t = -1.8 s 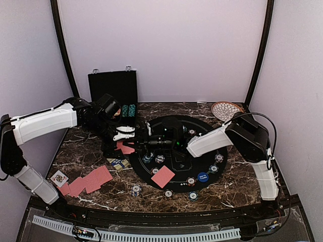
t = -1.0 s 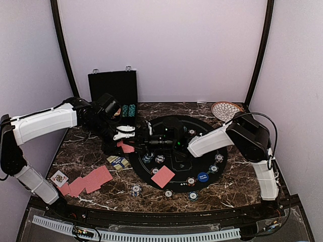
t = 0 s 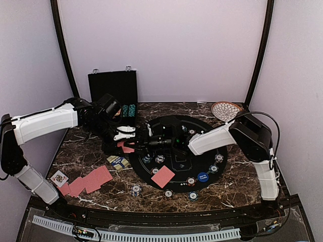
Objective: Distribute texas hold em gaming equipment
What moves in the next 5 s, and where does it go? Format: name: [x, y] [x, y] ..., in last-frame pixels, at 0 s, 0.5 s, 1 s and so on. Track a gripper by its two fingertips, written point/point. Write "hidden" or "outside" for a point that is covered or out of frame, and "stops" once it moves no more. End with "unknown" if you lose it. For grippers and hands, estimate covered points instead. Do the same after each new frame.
robot's right gripper: [125, 145]/[127, 149] [128, 146]/[130, 149] [127, 142]/[129, 147] [122, 144]/[123, 145] stops

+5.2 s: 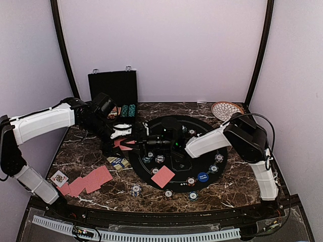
robot's right gripper: [121, 144]/[122, 145] [122, 144]/[122, 145] [122, 144]/[122, 145] [122, 144]/[124, 148] [123, 143]/[126, 148] [124, 143]/[126, 147] [127, 145]/[130, 149] [123, 141]/[127, 147] [124, 147]/[128, 152] [129, 147]/[132, 151] [123, 144]/[125, 147]

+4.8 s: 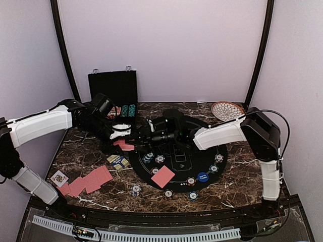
robot's right gripper: [126, 143]/[129, 147] [121, 145]/[122, 147] [122, 146]/[122, 147] [121, 143]/[122, 147] [124, 148]/[124, 148] [127, 149]/[127, 150] [124, 147]/[125, 147] [122, 147]/[123, 148] [120, 145]/[121, 147] [121, 145]/[122, 148] [127, 147]/[128, 149]

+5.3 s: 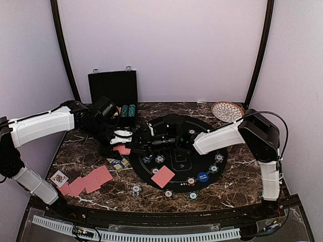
red-backed playing card: [124, 149] [123, 149] [129, 150] [134, 148] [145, 138] [145, 135] [144, 138] stops
red-backed playing card: [163, 176] [163, 176] [163, 176] [163, 176] [163, 176] [163, 176] [163, 176] [163, 176] [162, 178] [157, 185] [148, 195]
robot's right gripper: [127, 147]/[128, 149] [123, 146]/[125, 149] [131, 148]/[131, 149] [136, 149]/[136, 149] [152, 135]/[152, 135] [149, 130]/[150, 130] [146, 133]/[150, 137] [153, 128]/[163, 134] [162, 161]/[173, 164] [148, 176]/[158, 178] [147, 165]/[158, 169]

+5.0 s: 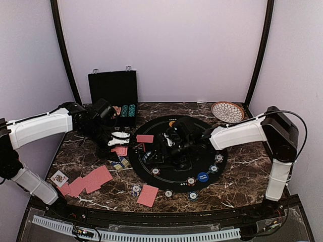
deck of red-backed playing cards: [119, 150] [121, 148] [121, 146] [122, 145] [123, 145] [123, 146] [123, 147] stops
robot's left gripper: [119, 148]/[118, 161] [121, 145]/[120, 158] [121, 144]/[121, 157] [120, 144]/[120, 157] [123, 143]/[123, 155] [123, 140]/[123, 158] [124, 140]/[123, 158] [123, 144]/[123, 157] stops
robot's right gripper: [146, 162]/[157, 167] [133, 143]/[140, 153] [125, 143]/[130, 153] [119, 142]/[123, 152] [119, 139]/[120, 146] [121, 144]/[121, 145] [124, 147]/[124, 148] [124, 146]/[124, 148] [123, 146]/[125, 154] [123, 144]/[126, 152] [126, 146]/[130, 152]

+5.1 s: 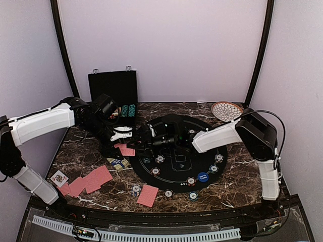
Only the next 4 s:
deck of red-backed playing cards: [124, 149] [124, 148] [113, 160] [105, 170] stops
robot's left gripper: [123, 146]/[122, 159] [123, 145]/[123, 158] [124, 142]/[123, 158] [122, 144]/[120, 162] [110, 141]/[112, 159] [96, 119]/[107, 130] [84, 125]/[98, 130] [81, 130]/[96, 135] [79, 128]/[95, 133]
robot's right gripper: [128, 147]/[132, 152] [129, 145]/[132, 152] [122, 146]/[124, 150] [128, 152]/[132, 157] [136, 152]/[151, 158] [205, 116]/[223, 121] [252, 130]/[270, 137] [248, 130]/[266, 133] [246, 123]/[263, 125]

